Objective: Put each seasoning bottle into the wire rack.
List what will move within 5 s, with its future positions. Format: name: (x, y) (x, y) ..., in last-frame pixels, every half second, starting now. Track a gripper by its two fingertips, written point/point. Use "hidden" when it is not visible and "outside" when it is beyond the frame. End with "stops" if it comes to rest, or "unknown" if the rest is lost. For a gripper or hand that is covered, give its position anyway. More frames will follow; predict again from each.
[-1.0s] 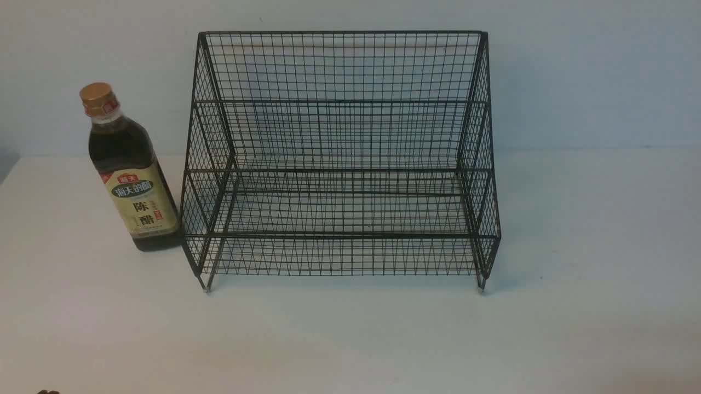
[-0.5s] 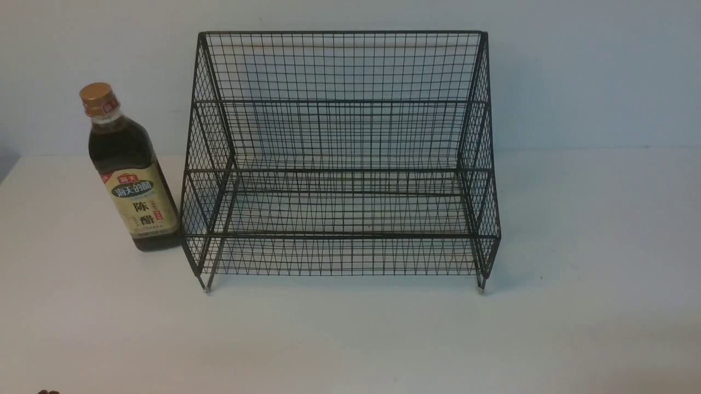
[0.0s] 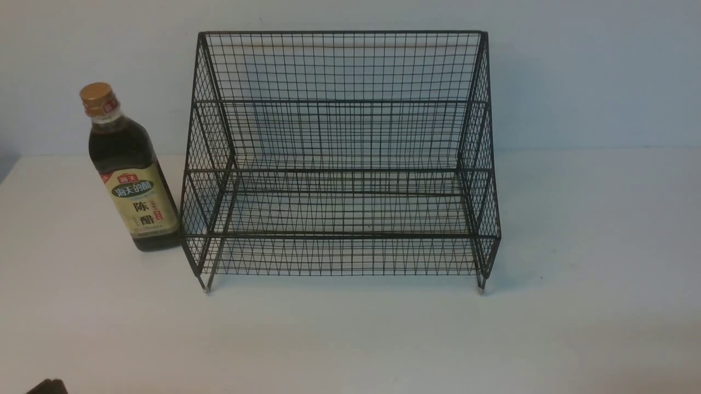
dark vinegar bottle: (133, 175) (133, 175) (133, 175) (133, 175) (133, 175) (131, 176) (124, 178) (96, 125) (116, 46) (201, 12) (235, 43)
robot's left gripper: outside outside outside (7, 58)/(34, 54) (35, 47)/(98, 39) (52, 77)/(108, 67) (72, 84)/(102, 80) (42, 42)/(76, 40) outside outside outside

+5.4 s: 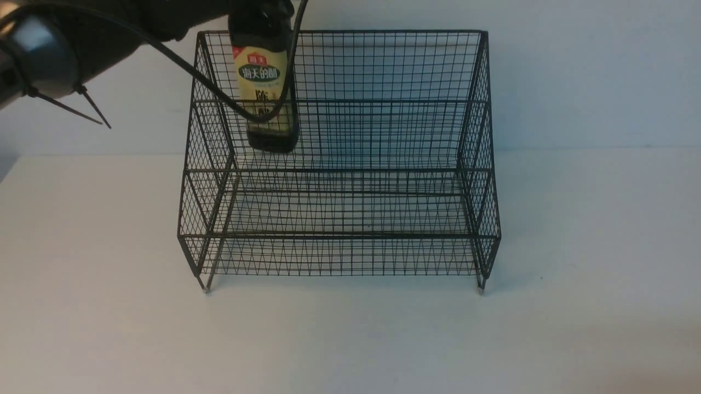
dark vinegar bottle: (263, 68) (271, 98) (274, 109) stops
robot's left gripper: outside (264, 1)/(289, 4) outside outside outside (18, 235)/(18, 235) outside (13, 376)/(13, 376) outside stops

